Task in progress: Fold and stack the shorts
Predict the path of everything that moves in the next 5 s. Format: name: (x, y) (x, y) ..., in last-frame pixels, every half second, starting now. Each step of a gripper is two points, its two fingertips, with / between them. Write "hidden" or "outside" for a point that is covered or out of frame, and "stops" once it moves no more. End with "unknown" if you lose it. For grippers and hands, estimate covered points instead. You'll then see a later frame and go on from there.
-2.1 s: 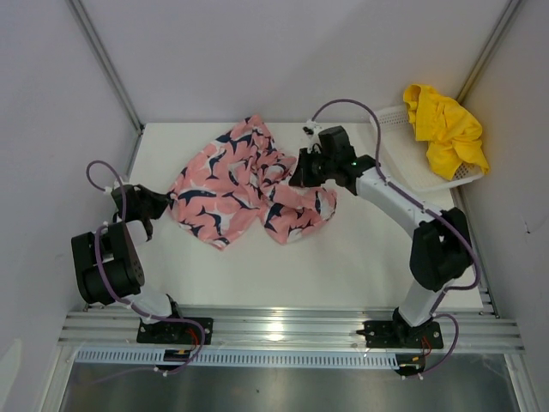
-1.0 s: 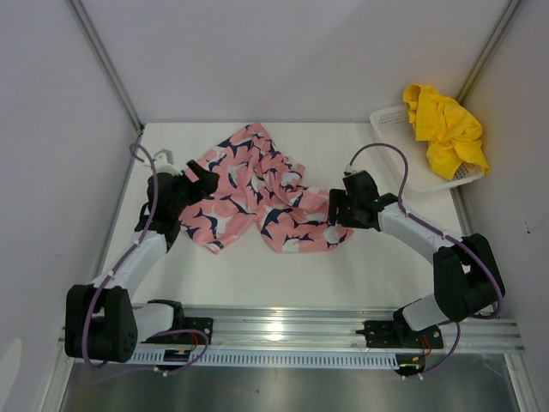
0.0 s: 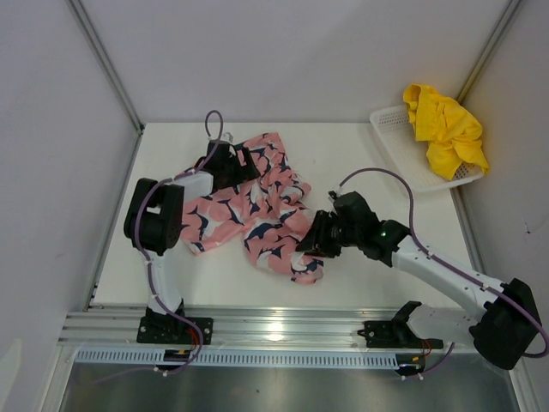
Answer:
pink shark-print shorts: (247, 204) (252, 214) (252, 214) (257, 211) (262, 207) (268, 203) (277, 199) (286, 196) stops
robot's left gripper: (238, 182)/(259, 175) (233, 176)/(256, 171) (231, 178)/(254, 173) (230, 178)/(254, 174) (230, 178)/(254, 174) (230, 177)/(253, 173) (230, 183)/(253, 178) (246, 204)/(271, 206) (220, 218)/(244, 215) (218, 221)/(241, 215) (215, 219)/(237, 214)
robot's right gripper: (296, 250)/(303, 253) (298, 209)/(313, 211) (303, 188)/(318, 194) (295, 186)/(302, 192) (306, 176)/(306, 176) (333, 168)/(333, 168) (342, 169)/(342, 169) (346, 152)/(365, 161) (325, 173)/(347, 176) (286, 255)/(300, 246) (290, 258)/(295, 254)

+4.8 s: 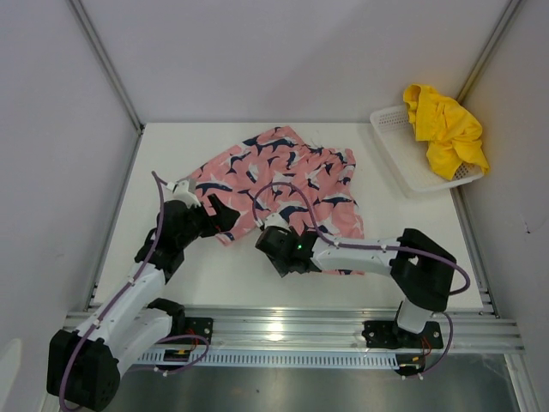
pink shark-print shorts: (286, 196) (286, 196) (281, 192) (279, 190) (279, 190) (279, 190) (279, 193) (276, 200) (273, 205) stops
robot's left gripper: (215, 218)/(238, 213) (215, 219)/(237, 214) (226, 228)/(248, 225) (261, 235)/(285, 242) (277, 224)/(290, 228) (289, 224)/(289, 224) (276, 238)/(276, 238) (260, 250)/(260, 250) (239, 254)/(239, 254) (234, 261)/(254, 263) (271, 249)/(294, 259)
robot's right gripper: (284, 264)/(297, 255) (290, 252)/(290, 252) (300, 215)/(302, 215) (295, 208)/(297, 209) (294, 208)/(296, 209) (293, 208)/(295, 208) (299, 203)/(308, 205) (324, 186)/(330, 188) (328, 184)/(334, 187) (329, 182)/(337, 187) (342, 153)/(352, 157)

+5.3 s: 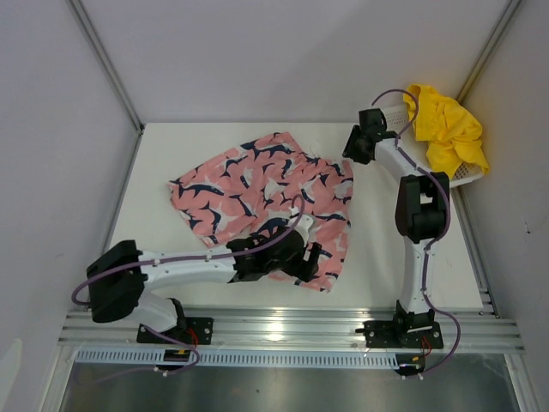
robot's left gripper: (294, 255)/(317, 268) (318, 258)/(340, 272) (316, 267)/(334, 279) (323, 278)/(330, 283) (327, 283)/(327, 283) (329, 290)/(329, 291) (311, 275)/(326, 300) (319, 282)/(321, 306) (324, 279)/(325, 298) (327, 279)/(327, 295) (327, 276)/(328, 287)
robot's right gripper: (346, 157)/(354, 160) (348, 170)/(350, 171) stops

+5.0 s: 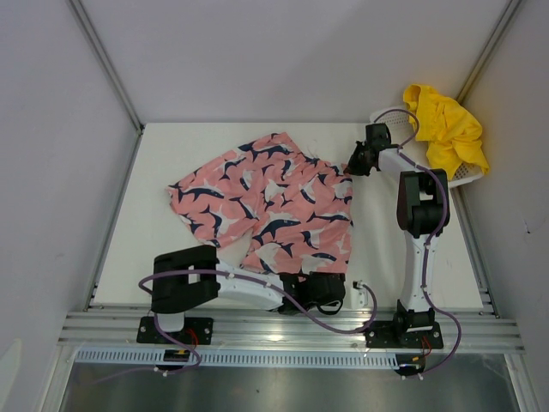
pink shark-print shorts: (270, 211) (270, 211) (269, 212) (264, 217) (261, 226) (276, 234) (290, 226) (286, 216) (281, 208) (275, 201) (272, 198)
robot's left gripper: (327, 276)/(328, 288) (329, 282)/(329, 282) (330, 288)/(330, 288) (331, 304)/(331, 304) (330, 317)/(330, 317) (335, 319)/(335, 319) (305, 296)/(305, 296) (255, 239)/(255, 239) (225, 203)/(225, 203) (204, 189)/(204, 189) (199, 196)/(199, 196)
robot's right gripper: (346, 172)/(346, 172) (346, 172)/(346, 172) (346, 172)/(346, 172) (343, 176)/(343, 176) (342, 183)/(342, 183) (364, 193)/(364, 193) (377, 173)/(377, 173) (369, 148)/(369, 148) (357, 140)/(357, 140) (340, 133)/(340, 133) (326, 132)/(326, 132)

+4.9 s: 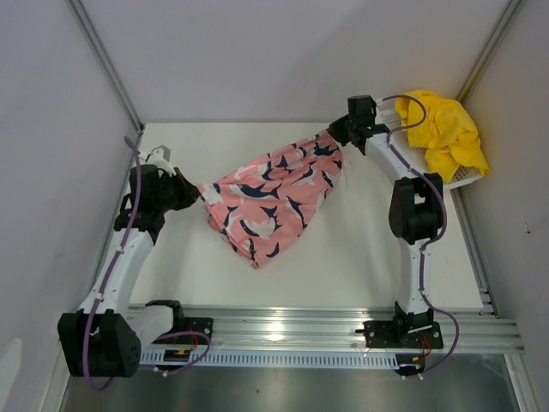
pink shark-print shorts: (273, 197) (270, 199) (269, 198) (269, 198) (269, 198) (269, 198) (268, 197) (268, 197) (275, 206) (285, 213) (271, 226)
robot's left gripper: (199, 191)/(199, 191) (197, 207)/(197, 207) (176, 211)/(199, 197) (203, 207)/(228, 200) (243, 225)/(269, 233) (251, 228)/(276, 242) (263, 239)/(284, 260) (268, 254)/(271, 257) (278, 273)/(278, 273) (277, 268)/(282, 272) (251, 230)/(260, 232)
robot's right gripper: (330, 130)/(330, 130) (314, 138)/(314, 138) (316, 109)/(326, 122) (334, 140)/(348, 150) (327, 156)/(343, 168) (322, 159)/(335, 169) (323, 162)/(325, 164) (323, 160)/(323, 160) (328, 168)/(328, 168) (345, 171)/(345, 171) (341, 214)/(341, 214)

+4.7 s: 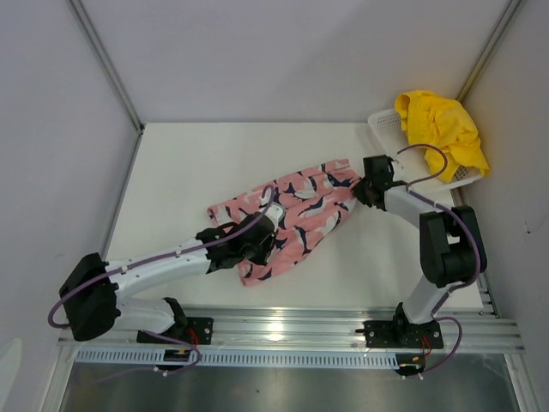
pink shark-print shorts: (286, 218) (257, 233) (230, 248) (230, 248) (229, 248) (226, 248) (220, 252) stops
robot's left gripper: (264, 249)/(269, 252) (235, 204)/(243, 205) (249, 208)/(257, 209) (265, 222)/(273, 224) (266, 229)/(274, 231) (270, 230)/(277, 233) (275, 213)/(290, 221) (279, 250)/(296, 269) (282, 251)/(298, 266) (287, 256)/(287, 256) (285, 256)/(285, 256)
robot's right gripper: (355, 194)/(355, 194) (297, 247)/(318, 253) (315, 221)/(337, 228) (311, 242)/(328, 252) (301, 230)/(315, 242) (301, 233)/(302, 234) (305, 243)/(305, 243) (308, 243)/(308, 243) (304, 243)/(304, 243) (290, 245)/(312, 255) (286, 236)/(303, 249)

